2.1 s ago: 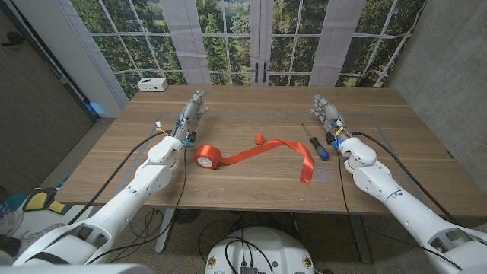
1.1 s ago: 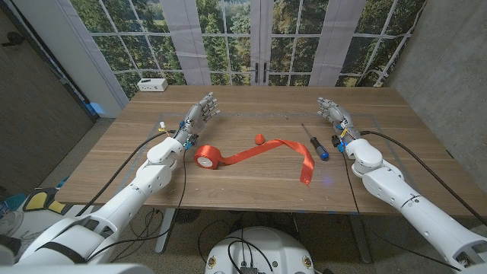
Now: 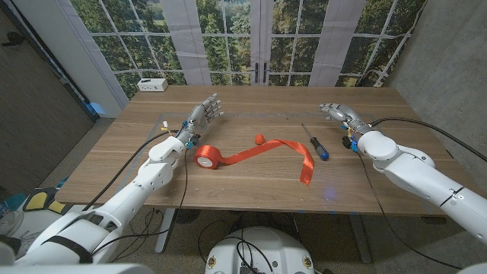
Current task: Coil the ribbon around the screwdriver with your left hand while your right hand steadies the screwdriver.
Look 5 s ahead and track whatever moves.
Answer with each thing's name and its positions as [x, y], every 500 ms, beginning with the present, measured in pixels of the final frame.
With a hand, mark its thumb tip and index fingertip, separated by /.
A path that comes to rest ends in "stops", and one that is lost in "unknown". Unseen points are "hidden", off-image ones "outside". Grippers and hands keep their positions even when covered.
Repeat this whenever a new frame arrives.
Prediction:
right robot hand: [326, 118]/[320, 107] [328, 119]/[321, 111] [330, 121]/[322, 115] [332, 124]/[324, 119] [333, 128]/[323, 124] [330, 133]/[320, 128] [325, 138]/[317, 133] [319, 144]/[313, 139] [313, 150]/[310, 145] [310, 153]/[308, 144] [311, 154]/[317, 143]

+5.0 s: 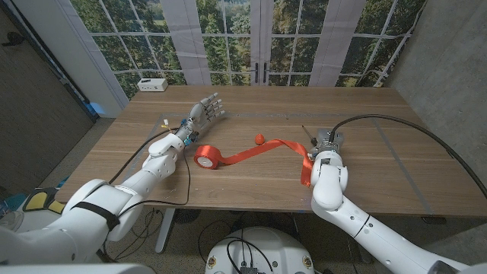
screwdriver with black and blue handle: [317, 145] [317, 128] [318, 103] [317, 91] [309, 91] [303, 92] [300, 92] [296, 93] stops
left robot hand: [208, 99]/[217, 94] [208, 99]/[218, 94] [210, 100]/[220, 95] [212, 102]/[223, 97] [211, 106]/[222, 103] [208, 115]/[217, 108] [203, 125]/[211, 113] [199, 136]/[206, 118] [198, 145]/[207, 124] [197, 151]/[209, 131] [197, 154]/[210, 136]
right robot hand: [311, 154]/[317, 143] [315, 141]/[318, 128] [318, 117]/[323, 103] [317, 104]/[323, 90] [311, 105]/[315, 90] [307, 106]/[310, 91] [303, 107]/[306, 91] [300, 107]/[303, 91] stops

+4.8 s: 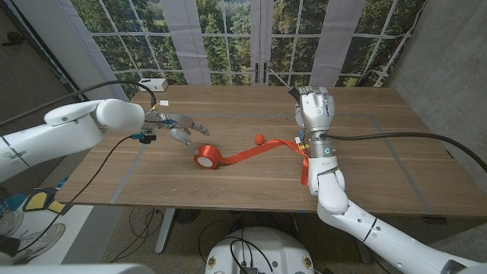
red ribbon with spool: [250, 154] [250, 154] [250, 154] [250, 154] [248, 153] [245, 147] [242, 140] [235, 130] [231, 120] [231, 108] [231, 97]
screwdriver with black and blue handle: [294, 93] [294, 93] [294, 94] [295, 94] [295, 94] [295, 95] [295, 96] [291, 97] [286, 99] [277, 101] [267, 103]
left robot hand: [197, 153]/[209, 134] [197, 157]/[210, 139] [199, 160]/[211, 143] [204, 162]/[216, 148] [202, 160]/[211, 145] [206, 148]/[208, 132] [209, 134]/[205, 118] [208, 115]/[202, 99] [208, 97]/[201, 81] [212, 83]/[204, 66] [216, 69]/[207, 52]
right robot hand: [298, 107]/[301, 91] [298, 107]/[301, 91] [298, 107]/[301, 91] [298, 107]/[302, 92] [299, 108]/[302, 93] [299, 109]/[302, 93] [298, 109]/[301, 94] [295, 111]/[298, 95] [291, 113]/[292, 96] [282, 114]/[282, 98] [273, 114]/[272, 99]

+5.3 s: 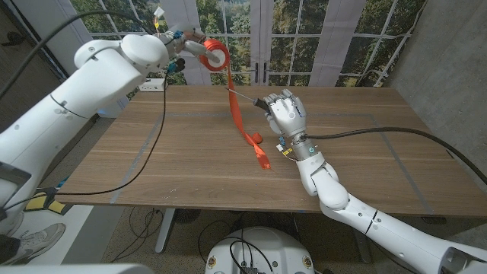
screwdriver with black and blue handle: [261, 104] [255, 100] [253, 98] [256, 95] [263, 88] [271, 78] [275, 66] [280, 60] [276, 65] [268, 71] [257, 82]
left robot hand: [218, 61]/[209, 43] [225, 57]/[216, 39] [227, 63]/[218, 47] [223, 68]/[214, 53] [218, 76]/[210, 61] [223, 92]/[215, 76] [223, 106]/[216, 91] [217, 115]/[210, 100] [211, 110]/[202, 96] [207, 102]/[198, 88] [207, 89]/[199, 76]
right robot hand: [268, 115]/[266, 100] [263, 112]/[260, 96] [262, 111]/[258, 94] [265, 107]/[261, 90] [271, 100]/[268, 84] [277, 91]/[275, 75] [281, 81]/[282, 65] [283, 75]/[288, 58] [278, 78]/[284, 62] [269, 84]/[273, 66] [260, 94]/[261, 76]

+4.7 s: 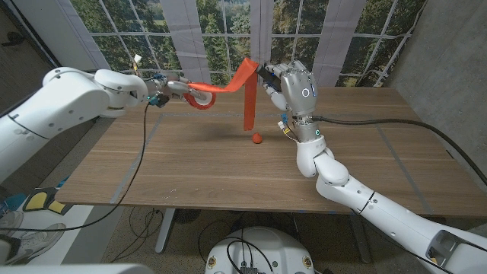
red ribbon with spool: [228, 90] [224, 95] [223, 91] [224, 86] [228, 79] [233, 72] [239, 71] [243, 78] [248, 84] [250, 91] [248, 98]
screwdriver with black and blue handle: [264, 73] [252, 88] [243, 97] [238, 104] [239, 107] [242, 107] [247, 105] [256, 97] [264, 89] [274, 81] [280, 76]
left robot hand: [205, 98]/[197, 84] [208, 82]/[201, 70] [213, 68]/[205, 56] [219, 56]/[212, 45] [228, 52]/[220, 39] [236, 49]/[228, 35] [243, 54]/[235, 37] [246, 68]/[239, 51] [249, 83]/[243, 65] [247, 97]/[241, 80] [241, 112]/[234, 96]
right robot hand: [266, 86]/[269, 68] [256, 99]/[256, 81] [251, 109]/[248, 92] [248, 115]/[244, 98] [248, 116]/[245, 100] [250, 117]/[247, 101] [253, 114]/[251, 98] [261, 107]/[260, 91] [269, 100]/[268, 84] [275, 93]/[277, 77] [280, 87]/[284, 72]

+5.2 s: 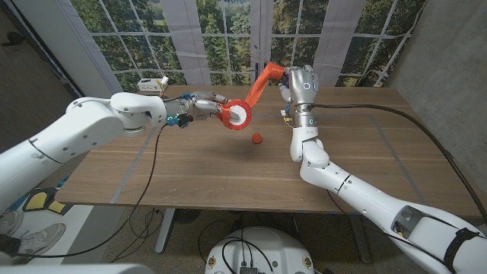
red ribbon with spool: [247, 101] [240, 109] [234, 104] [228, 100] [221, 95] [221, 86] [220, 78] [229, 70] [240, 69] [245, 77] [244, 87]
screwdriver with black and blue handle: [282, 74] [280, 73] [272, 80] [264, 87] [256, 94] [249, 98] [241, 103] [242, 103] [248, 98] [259, 90] [267, 84]
left robot hand: [238, 118]/[231, 102] [226, 118]/[218, 104] [219, 107]/[211, 94] [213, 95]/[203, 83] [206, 84]/[196, 72] [212, 70]/[201, 57] [218, 56]/[206, 41] [232, 55]/[220, 38] [245, 61]/[235, 43] [248, 77]/[238, 58] [243, 91]/[235, 73]
right robot hand: [281, 85]/[287, 71] [279, 84]/[285, 69] [272, 91]/[276, 75] [265, 97]/[268, 80] [259, 104]/[259, 86] [254, 110]/[252, 92] [250, 115]/[246, 98] [250, 114]/[247, 98] [255, 108]/[252, 92] [261, 100]/[263, 85] [269, 94]/[272, 78]

